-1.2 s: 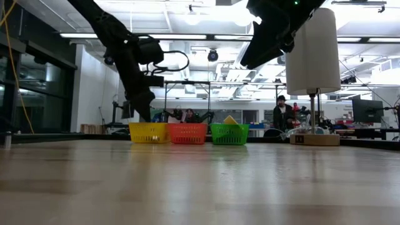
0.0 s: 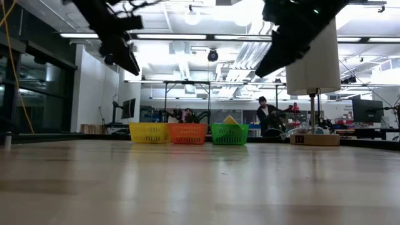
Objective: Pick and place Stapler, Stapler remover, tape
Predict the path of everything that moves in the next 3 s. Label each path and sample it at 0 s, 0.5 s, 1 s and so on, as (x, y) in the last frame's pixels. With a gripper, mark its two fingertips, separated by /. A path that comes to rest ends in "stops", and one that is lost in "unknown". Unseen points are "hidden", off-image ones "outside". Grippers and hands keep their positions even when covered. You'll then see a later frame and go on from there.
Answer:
robot's left gripper: (138, 72)/(137, 76) (126, 64)/(120, 67) (122, 57)/(115, 61) (112, 62)/(105, 66) (104, 56)/(99, 60) (102, 63)/(96, 67) (102, 63)/(96, 68)
robot's right gripper: (256, 74)/(259, 75) (279, 57)/(278, 70) (283, 62)/(281, 75) (287, 76)/(285, 88) (292, 74)/(291, 86) (302, 81)/(300, 91) (302, 82)/(301, 92)

